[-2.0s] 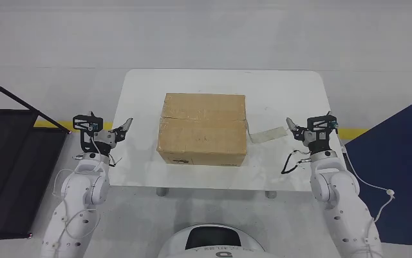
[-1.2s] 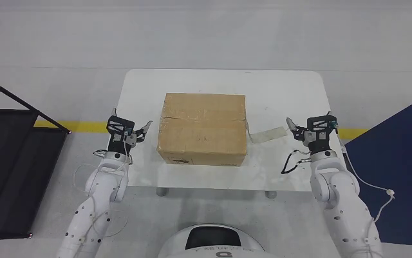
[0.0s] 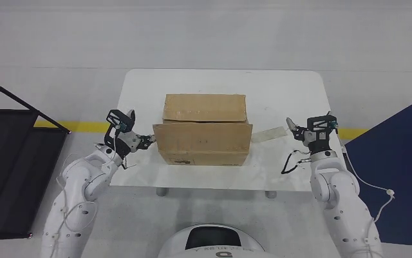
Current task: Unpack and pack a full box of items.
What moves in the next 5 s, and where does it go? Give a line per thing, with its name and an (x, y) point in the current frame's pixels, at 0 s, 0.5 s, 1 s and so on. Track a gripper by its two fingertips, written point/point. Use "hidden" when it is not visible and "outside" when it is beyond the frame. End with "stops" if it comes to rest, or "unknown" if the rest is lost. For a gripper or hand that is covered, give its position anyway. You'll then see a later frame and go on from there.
robot's left gripper: (133, 112)/(165, 134) (134, 126)/(160, 157) (128, 126)/(155, 155) (109, 116)/(142, 136) stops
robot's right gripper: (285, 118)/(327, 112) (285, 118)/(327, 112) (285, 118)/(327, 112) (286, 109)/(326, 106) (266, 114)/(304, 103) (237, 126)/(269, 102) (240, 120)/(272, 95) (240, 101)/(277, 79) (226, 79)/(263, 63) (221, 79)/(255, 66) (230, 91)/(268, 77)

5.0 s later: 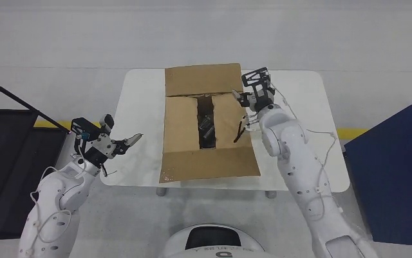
robot's left gripper: (109, 116)/(142, 136) (135, 104)/(171, 132) (166, 104)/(195, 137) (178, 107)/(203, 138) (189, 104)/(218, 130) (182, 105)/(209, 133) (198, 103)/(225, 129) (213, 92)/(245, 120) (235, 93)/(261, 123) (230, 68)/(266, 97) (118, 68)/(165, 78)
robot's right gripper: (230, 91)/(268, 77) (256, 117)/(291, 105) (245, 128)/(276, 111) (242, 131)/(271, 113) (242, 135)/(270, 116) (243, 135)/(270, 116) (243, 136)/(270, 115) (257, 135)/(282, 114) (321, 131)/(353, 119) (333, 123)/(369, 107) (298, 100)/(335, 74)

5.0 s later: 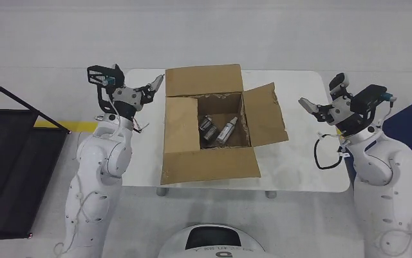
robot's left gripper: (118, 68)/(165, 78) (86, 80)/(129, 83) (84, 81)/(128, 84) (109, 96)/(148, 108) (126, 97)/(162, 110) (138, 94)/(172, 108) (102, 99)/(141, 102) (66, 116)/(106, 111) stops
robot's right gripper: (298, 100)/(335, 74) (265, 106)/(300, 72) (220, 119)/(243, 79) (202, 128)/(213, 91) (199, 134)/(204, 98) (186, 127)/(196, 90) (171, 116)/(185, 75) (149, 131)/(155, 91) (163, 140)/(169, 100) (179, 139)/(188, 98) (194, 139)/(209, 106)

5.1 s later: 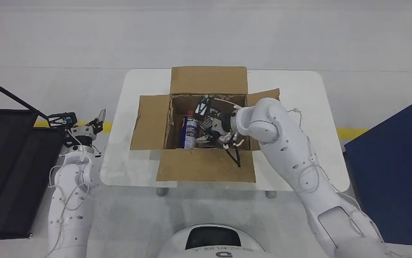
dark metal cylinder: (207, 123) (207, 123) (205, 123) (203, 124) (201, 120) (214, 108) (246, 102) (281, 106) (297, 107) (308, 123) (308, 128)
robot's right gripper: (196, 142)/(210, 110) (196, 140)/(214, 116) (198, 142)/(217, 120) (203, 140)/(213, 129) (196, 130)/(206, 117) (206, 114)/(218, 99) (235, 108)/(249, 95) (277, 109)/(295, 101) (290, 109)/(307, 104) (305, 123)/(321, 123) (301, 125)/(316, 127)

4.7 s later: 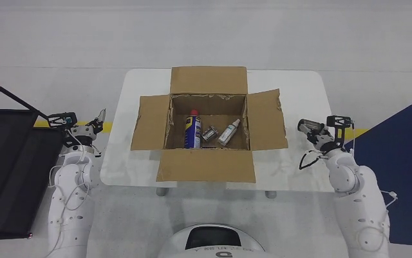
dark metal cylinder: (310, 127) (306, 129) (305, 130) (304, 131) (303, 132) (303, 133) (303, 133) (303, 133) (303, 133) hidden hidden
robot's right gripper: (303, 124)/(319, 125) (300, 126)/(315, 128) (298, 128)/(313, 130) (297, 130)/(312, 132) (297, 131)/(312, 133) (294, 132)/(317, 135) (290, 133)/(322, 137) (297, 127)/(332, 131) (287, 126)/(324, 125) (269, 123)/(306, 116) (254, 123)/(286, 113)

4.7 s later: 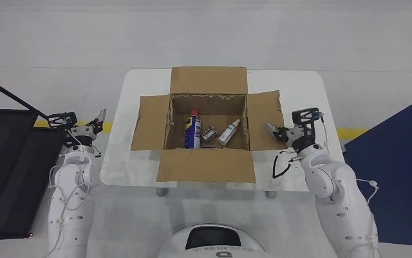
cardboard box: (209, 124) (202, 123) (195, 123) stops
silver metal cylinder: (210, 134) (204, 133) (198, 132) (198, 132) (198, 132) (198, 132) (198, 132) (198, 132) (198, 132) (196, 130) (192, 122)
small white bottle: (229, 133) (222, 131) (216, 130) stops
blue spray can with red cap: (192, 131) (187, 130) (182, 129) (182, 129) (182, 129) (182, 129) (182, 129) (182, 129) (181, 129) (179, 129) (177, 129)
robot's right gripper: (263, 122)/(297, 115) (248, 123)/(279, 112) (238, 126)/(267, 112) (233, 131)/(261, 114) (234, 137)/(259, 115) (210, 131)/(235, 102) (191, 125)/(208, 108) (195, 127)/(205, 119) (198, 129)/(207, 122) (199, 123)/(199, 123) (194, 113)/(194, 113)

